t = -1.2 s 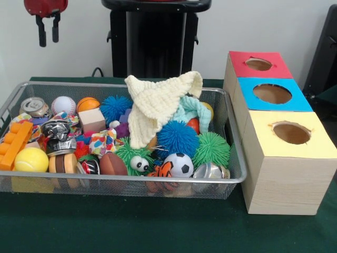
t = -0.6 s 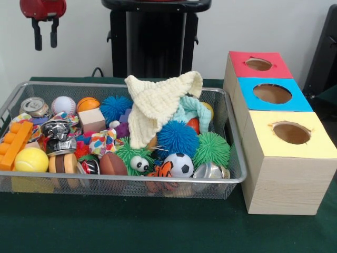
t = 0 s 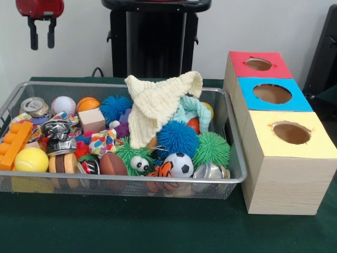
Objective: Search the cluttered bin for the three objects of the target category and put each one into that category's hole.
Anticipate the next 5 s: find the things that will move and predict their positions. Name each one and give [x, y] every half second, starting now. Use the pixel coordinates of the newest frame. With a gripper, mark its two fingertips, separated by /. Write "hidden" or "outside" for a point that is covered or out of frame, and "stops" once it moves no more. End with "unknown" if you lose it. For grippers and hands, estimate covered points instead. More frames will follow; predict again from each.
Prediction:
gripper: [47, 46]/[36, 48] [43, 47]/[32, 48] [39, 48]/[28, 49] [34, 47]/[22, 48] [31, 53]/[19, 53] [29, 66]/[17, 67] [29, 74]/[18, 77] [33, 83]/[23, 86] [35, 85]/[25, 89] [28, 89]/[19, 94] [35, 96]/[24, 102]

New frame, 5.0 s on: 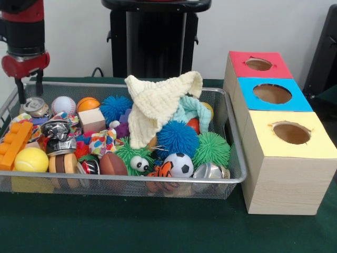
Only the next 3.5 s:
gripper: [35, 96]/[24, 102] [25, 91]/[11, 96] [4, 79]/outside outside [20, 82]/[4, 84] [48, 85]/[33, 86] [39, 77]/[20, 75] [26, 78]/[6, 74]

